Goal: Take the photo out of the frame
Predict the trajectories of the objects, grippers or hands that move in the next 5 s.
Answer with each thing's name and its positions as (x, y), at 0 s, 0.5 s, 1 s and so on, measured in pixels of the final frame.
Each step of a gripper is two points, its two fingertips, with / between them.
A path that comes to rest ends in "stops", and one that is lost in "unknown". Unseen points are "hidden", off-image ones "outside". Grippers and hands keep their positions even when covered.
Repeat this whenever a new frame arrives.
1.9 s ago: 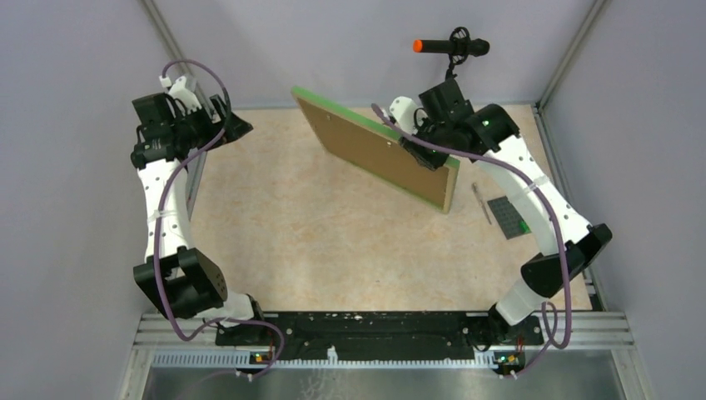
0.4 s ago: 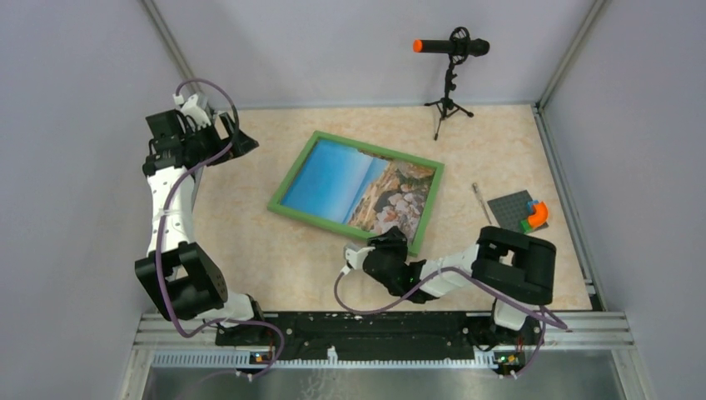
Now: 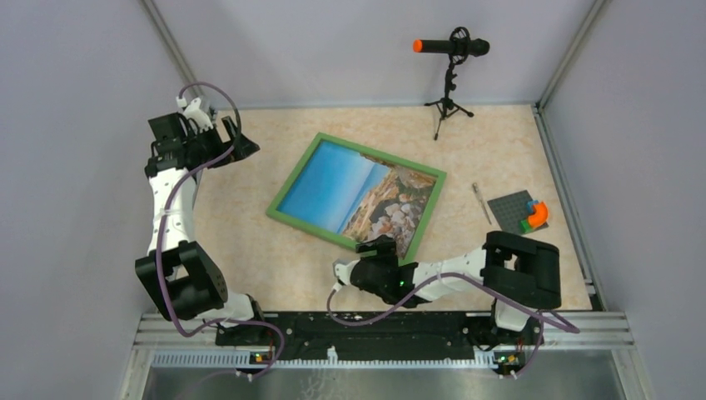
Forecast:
green picture frame: (361, 196) (360, 198) (360, 198) (360, 198) (360, 198) (361, 198) (363, 200) (367, 205) (371, 211) (376, 217) (374, 218)
beach photo: (361, 196) (360, 198) (360, 198) (360, 198) (360, 198) (361, 198) (363, 200) (367, 205) (371, 211) (376, 217) (374, 218)
robot's left gripper: (235, 154)/(257, 146) (239, 157)/(261, 154) (253, 207)/(272, 223) (268, 236)/(282, 257) (276, 234)/(291, 255) (277, 220)/(293, 237) (287, 196)/(302, 212) (298, 189)/(314, 205) (299, 216)/(312, 236) (309, 236)/(320, 259) (338, 233)/(343, 261)
robot's right gripper: (383, 259)/(382, 236) (370, 283)/(366, 252) (395, 183)/(411, 167) (396, 169)/(412, 155) (397, 175)/(412, 163) (406, 193)/(419, 184) (412, 225)/(425, 219) (411, 251)/(425, 246) (417, 253)/(432, 248) (425, 250)/(441, 244) (422, 245)/(437, 241)

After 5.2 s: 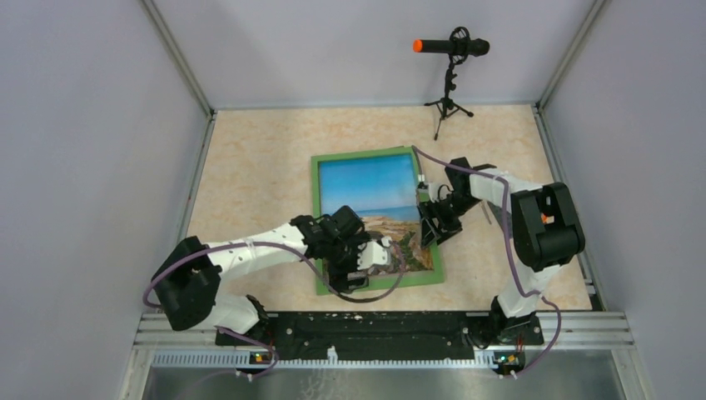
green picture frame: (372, 218) (371, 218) (371, 217) (370, 215) (369, 207) (357, 199) (355, 196) (359, 196) stops
robot's left gripper: (352, 262)/(351, 292) (355, 275)/(354, 293) (356, 276)/(356, 296) (356, 281)/(356, 287) (354, 269)/(354, 274) (350, 264)/(351, 270) (340, 258)/(341, 263) (344, 254)/(345, 260) (354, 245)/(354, 271) (383, 251)/(382, 283) (409, 248)/(407, 280)
robot's right gripper: (422, 247)/(435, 243) (421, 249)/(434, 246) (422, 240)/(435, 238) (423, 231)/(436, 228) (422, 222)/(435, 219) (422, 223)/(436, 220) (423, 223)/(436, 220) (423, 224)/(436, 221) (424, 227)/(437, 225) (436, 230)/(447, 232) (438, 236)/(447, 238)

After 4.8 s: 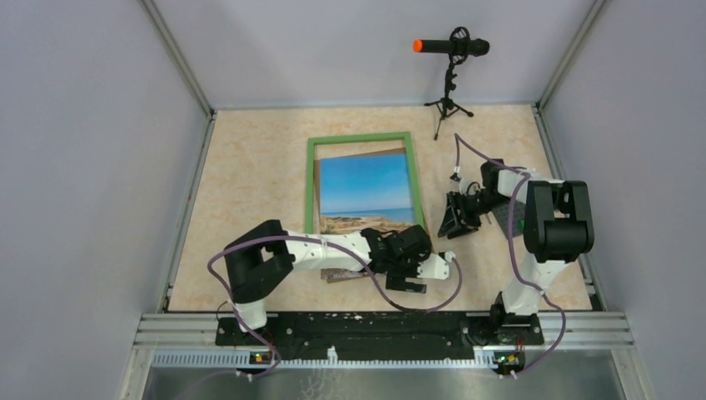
green picture frame: (362, 197) (362, 197) (356, 187) (354, 182) stops
beach photo: (371, 213) (371, 213) (367, 202) (365, 198) stops
robot's left gripper: (406, 250)/(403, 282) (411, 243)/(410, 274) (402, 231)/(407, 258) (396, 227)/(404, 254) (389, 217)/(397, 246) (388, 216)/(395, 245) (389, 221)/(395, 251) (395, 223)/(400, 253) stops
robot's right gripper: (439, 235)/(448, 237) (438, 236)/(447, 238) (438, 236)/(447, 238) (438, 235)/(446, 237) (435, 237)/(442, 238) (430, 237)/(438, 237) (425, 240)/(431, 241) (425, 242)/(429, 242) (428, 241)/(429, 241) (425, 239)/(426, 239) (423, 235)/(423, 235)

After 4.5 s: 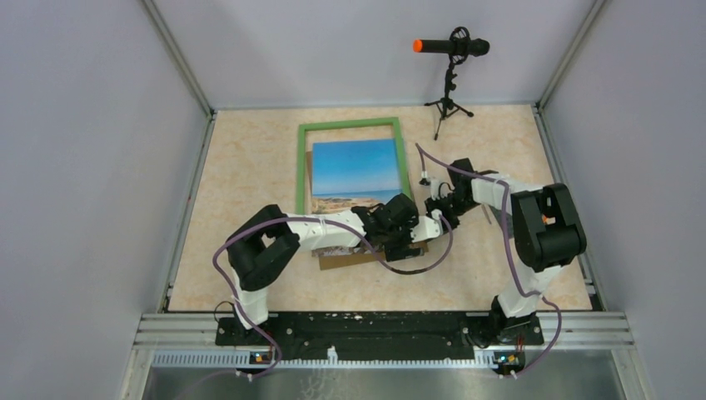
green picture frame: (353, 179) (353, 179) (353, 179) (353, 179) (350, 175) (346, 170) stops
robot's left gripper: (397, 223)/(402, 253) (398, 223)/(404, 253) (399, 223)/(405, 252) (399, 220)/(405, 249) (396, 216)/(405, 243) (391, 207)/(401, 233) (375, 213)/(382, 242) (319, 240)/(315, 272) (313, 244)/(307, 265) (317, 240)/(314, 252) (316, 251)/(316, 251)

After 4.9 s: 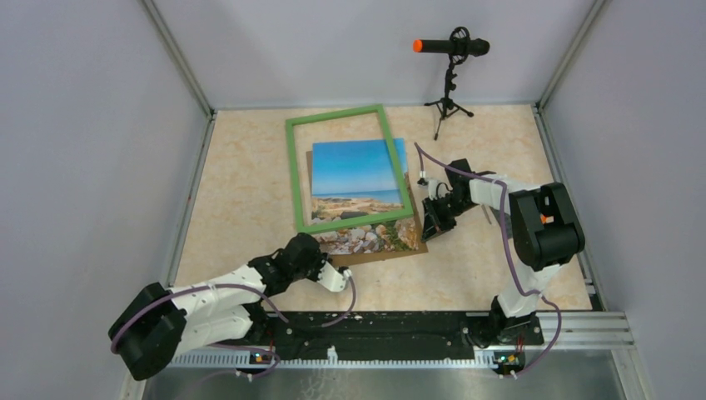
green picture frame: (344, 167) (344, 168) (343, 168) (343, 169) (343, 169) (343, 169) (343, 169) (344, 169) (352, 171) (360, 172) (366, 187)
beach photo: (364, 196) (364, 201) (364, 207) (364, 213) (364, 215) (365, 221) (374, 221) (377, 196) (377, 179) (377, 162) (378, 172)
brown backing board: (364, 203) (364, 204) (363, 205) (363, 206) (363, 206) (363, 206) (363, 206) (363, 206) (367, 208) (370, 210) (374, 216)
robot's left gripper: (315, 252)/(315, 252) (320, 257)/(320, 257) (324, 257)/(324, 257) (329, 250)/(329, 250) (331, 250)/(331, 250) (337, 243)/(337, 244) (319, 166)/(337, 188) (269, 163)/(290, 163) (288, 165)/(304, 164) (307, 159)/(314, 159) (317, 167)/(324, 168)
robot's right gripper: (423, 240)/(423, 240) (426, 239)/(426, 239) (432, 220)/(445, 213) (424, 241)/(427, 215) (407, 260)/(406, 236) (408, 249)/(408, 249) (419, 213)/(419, 212) (430, 180)/(430, 180) (435, 145)/(436, 144) (437, 138)/(437, 138) (426, 135)/(426, 134)

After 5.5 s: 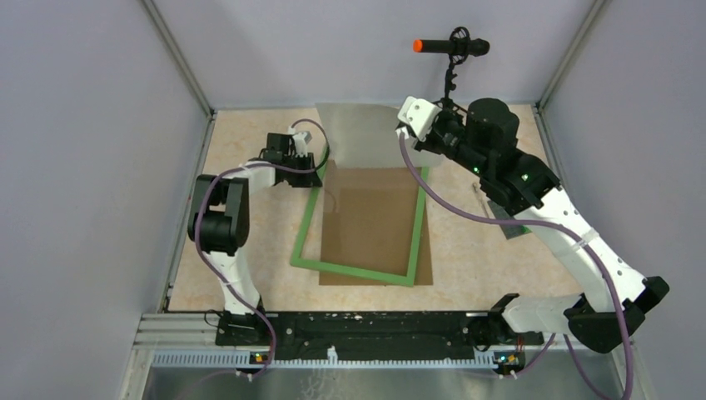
beach photo: (375, 139) (372, 137) (370, 152) (372, 183) (376, 199) (369, 212) (368, 216) (370, 217) stops
robot's left gripper: (317, 184)/(322, 184) (304, 191)/(324, 184) (258, 168)/(275, 155) (259, 168)/(275, 155) (259, 171)/(275, 158) (258, 173)/(275, 162) (259, 182)/(280, 188) (272, 226)/(283, 250) (298, 241)/(303, 268) (302, 236)/(310, 262) (305, 231)/(315, 255)
robot's right gripper: (414, 114)/(414, 114) (410, 112)/(410, 111) (391, 120)/(391, 119) (390, 216)/(390, 215) (377, 235)/(377, 234) (387, 257)/(379, 231) (394, 262)/(388, 232) (420, 236)/(428, 210) (443, 248)/(453, 225) (438, 251)/(446, 232) (430, 228)/(441, 207)

